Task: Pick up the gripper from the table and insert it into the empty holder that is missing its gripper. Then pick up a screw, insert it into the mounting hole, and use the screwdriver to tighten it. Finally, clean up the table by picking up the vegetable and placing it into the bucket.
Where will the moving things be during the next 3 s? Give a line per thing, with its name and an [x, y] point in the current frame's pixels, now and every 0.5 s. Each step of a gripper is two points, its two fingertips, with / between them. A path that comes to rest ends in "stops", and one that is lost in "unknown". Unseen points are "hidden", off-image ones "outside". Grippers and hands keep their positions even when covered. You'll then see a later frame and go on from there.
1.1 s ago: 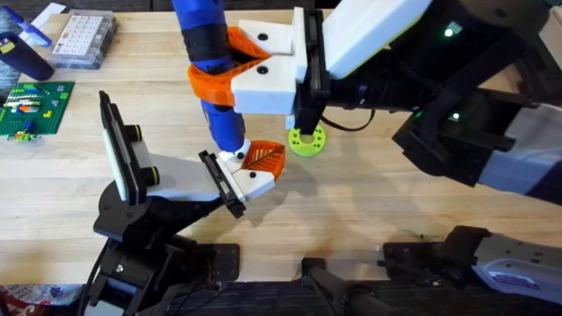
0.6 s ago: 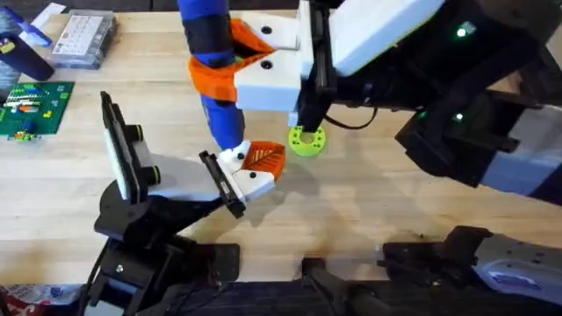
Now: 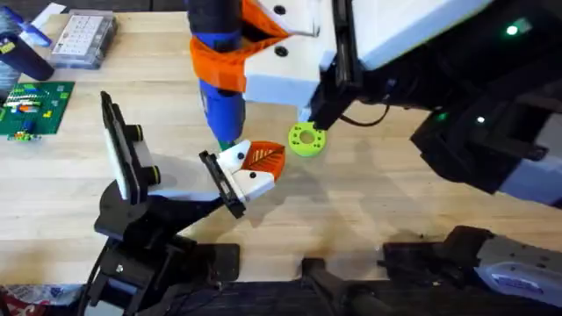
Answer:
blue electric screwdriver: [218, 44] [247, 42] [222, 68] [221, 70] [219, 72] [221, 61] [224, 48]
right gripper: [192, 47]/[199, 19] [223, 43]/[231, 16] [201, 74]/[207, 49] [200, 77]/[206, 52] [199, 79]/[204, 56] [199, 67]/[205, 43] [201, 51]/[207, 26]

